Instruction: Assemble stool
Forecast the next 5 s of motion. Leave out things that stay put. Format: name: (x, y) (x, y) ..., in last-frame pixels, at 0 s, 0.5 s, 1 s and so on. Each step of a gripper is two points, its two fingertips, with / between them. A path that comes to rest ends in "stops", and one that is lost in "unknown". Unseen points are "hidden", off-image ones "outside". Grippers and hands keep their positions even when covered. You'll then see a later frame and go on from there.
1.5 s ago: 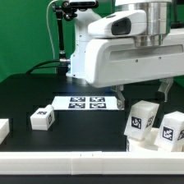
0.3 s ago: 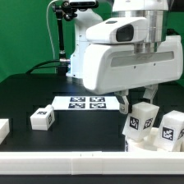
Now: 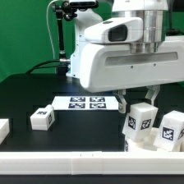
white stool leg: (140, 123) (139, 123) (138, 123) (138, 122) (137, 121) (136, 121) (135, 120) (133, 120) stops
gripper: (128, 112)/(144, 109) (127, 110)/(146, 110) (134, 110)/(151, 112) (139, 109)/(152, 112) (142, 109)/(150, 113) (143, 110)/(141, 114) (149, 110)/(140, 115) (152, 105)/(138, 112) (155, 94)/(151, 101) (143, 93)/(162, 98) (138, 95)/(168, 97)

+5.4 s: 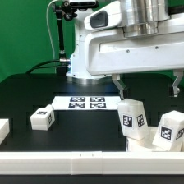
white stool leg: (133, 120) (133, 120) (133, 120) (133, 120) (132, 121) (131, 121) (131, 121) (132, 121) (136, 121) (141, 121) (141, 123)
round white stool seat: (154, 143) (154, 143) (154, 143) (154, 143) (152, 143) (148, 143) (148, 143) (148, 142) (151, 142) (154, 143) (154, 143)
gripper: (130, 98)/(168, 96) (125, 98)/(163, 93) (124, 100)/(154, 94) (123, 107)/(148, 100) (118, 116)/(143, 110) (127, 114)/(141, 111) (125, 114)/(141, 112) (123, 114)/(142, 113) (127, 113)/(143, 115) (134, 110)/(146, 115) (137, 111)/(142, 117)

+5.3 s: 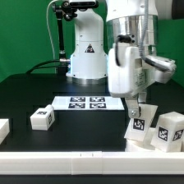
gripper: (139, 112)/(137, 116) (146, 113)/(136, 116) (153, 106)/(143, 113) (147, 106)/(152, 112) (137, 107)/(163, 109) (129, 108)/(165, 109) (129, 110)/(166, 108) (129, 110)/(161, 107) (126, 114)/(151, 111) (131, 114)/(146, 113) (129, 114)/(146, 113)

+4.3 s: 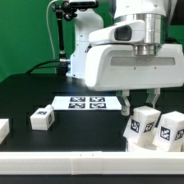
white stool leg: (141, 126) (140, 126) (139, 126) (137, 126) (135, 124) (134, 123) (133, 121) (134, 120) (136, 118) stops
white stool leg: (170, 132) (170, 132) (171, 132) (171, 131) (172, 130) (171, 130) (167, 131) (162, 132) (157, 132) stops
gripper: (130, 114)/(146, 113) (130, 114)/(146, 113) (125, 114)/(145, 114) (131, 113)/(149, 114) (136, 111)/(148, 114) (139, 111)/(146, 114) (142, 111)/(141, 114) (148, 110)/(139, 113) (153, 111)/(141, 115) (144, 93)/(131, 96) (125, 85)/(117, 87)

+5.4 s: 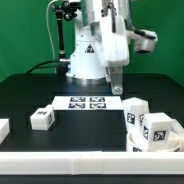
gripper: (114, 90)/(117, 92) (87, 95)/(94, 98) (74, 96)/(88, 99) (65, 95)/(91, 99) (46, 100)/(79, 101) (34, 103)/(66, 104) (19, 110)/(50, 111) (25, 111)/(56, 111) (23, 111)/(52, 110) (25, 114)/(53, 115) (29, 118)/(56, 119)

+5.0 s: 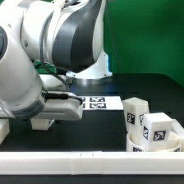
white stool leg: (43, 118) (43, 118) (61, 97) (76, 82) (85, 79) (93, 81) (108, 80) (133, 80) (164, 81) (181, 86) (179, 96)
gripper: (29, 118)/(56, 119) (29, 122)/(53, 123) (36, 117)/(50, 118) (74, 77)/(91, 80) (75, 81)/(93, 84) (86, 76)/(104, 78) (92, 79)/(112, 80) (124, 69)/(145, 68) (154, 69)/(175, 68) (173, 73)/outside (172, 84)/outside

